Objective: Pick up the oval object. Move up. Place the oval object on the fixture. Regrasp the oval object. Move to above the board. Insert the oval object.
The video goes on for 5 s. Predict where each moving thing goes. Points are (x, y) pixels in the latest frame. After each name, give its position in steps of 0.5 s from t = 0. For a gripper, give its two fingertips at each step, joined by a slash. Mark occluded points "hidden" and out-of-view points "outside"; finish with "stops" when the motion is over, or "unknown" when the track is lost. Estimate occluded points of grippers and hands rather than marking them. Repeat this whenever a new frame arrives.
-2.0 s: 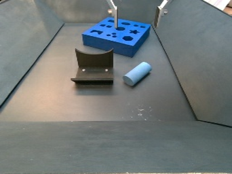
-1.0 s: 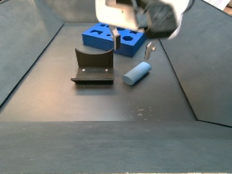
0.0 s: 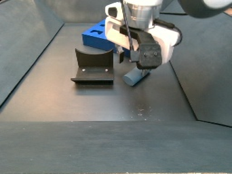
light blue oval peg: (137, 74) (136, 73) (135, 73) (136, 72) (137, 72) (138, 63) (138, 54) (138, 44) (139, 31) (136, 23) (127, 21)
gripper: (122, 63)/(142, 73) (125, 67)/(146, 78) (131, 70)/(140, 74) (131, 70)/(140, 74) (133, 70)/(142, 75) (133, 61)/(143, 65) (134, 54)/(144, 58) (135, 42)/(146, 46) (136, 29)/(149, 33) (133, 20)/(147, 23) (121, 20)/(136, 22)

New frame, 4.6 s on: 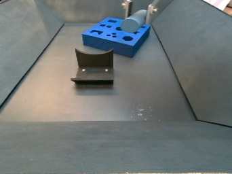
light blue oval peg: (134, 21) (126, 21) (117, 21) (106, 20) (92, 18) (93, 16) (95, 36) (95, 54) (94, 61) (95, 62) (95, 62)
gripper: (131, 20)/(145, 23) (119, 20)/(134, 22) (109, 21)/(125, 22) (98, 19)/(112, 20) (85, 17)/(99, 18) (86, 16)/(100, 16) (88, 35)/(100, 34) (88, 57)/(100, 57) (88, 58)/(99, 58) (78, 50)/(105, 50) (74, 29)/(104, 29)

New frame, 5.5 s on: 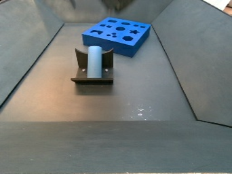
light blue oval peg: (95, 62) (95, 62) (95, 62) (95, 62) (95, 62) (95, 62) (95, 62) (95, 62) (95, 62) (95, 62) (95, 56)
gripper: (76, 6)/(106, 5) (76, 6)/(106, 4) (76, 8)/(106, 5) (76, 7)/(107, 5) (77, 6)/(109, 5) (77, 5)/(110, 3) (76, 5)/(109, 2) (80, 24)/(111, 21) (82, 44)/(110, 41) (83, 57)/(110, 55) (83, 60)/(109, 58)

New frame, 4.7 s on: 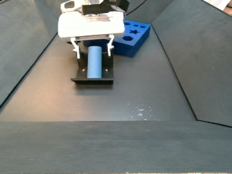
light blue oval peg: (95, 62) (96, 51) (97, 40) (98, 29) (99, 11) (100, 0) hidden hidden hidden hidden hidden
gripper: (83, 60)/(109, 58) (90, 59)/(102, 58) (91, 45)/(103, 44) (92, 26)/(105, 25) (92, 4)/(106, 3) outside outside outside outside stops

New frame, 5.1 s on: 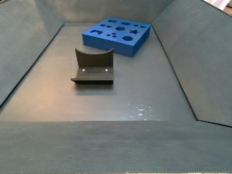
light blue oval peg: hidden hidden (119, 0) (118, 0) (119, 2) (120, 4) (121, 8) (122, 9) (125, 10) (126, 11) (127, 12)
gripper: outside outside outside outside outside outside (117, 4)/(124, 5) (117, 5)/(125, 6) (122, 6)/(130, 7) (122, 7)/(129, 8) (122, 8)/(130, 9)

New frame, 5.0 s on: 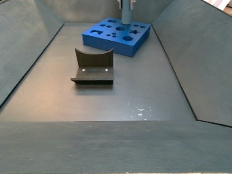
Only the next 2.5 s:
light blue oval peg: (127, 12) (127, 13) (127, 19) (127, 22) (127, 22) (128, 23)
gripper: (122, 8)/(130, 9) (123, 9)/(130, 10) (122, 16)/(130, 17) (122, 20)/(130, 20) stops

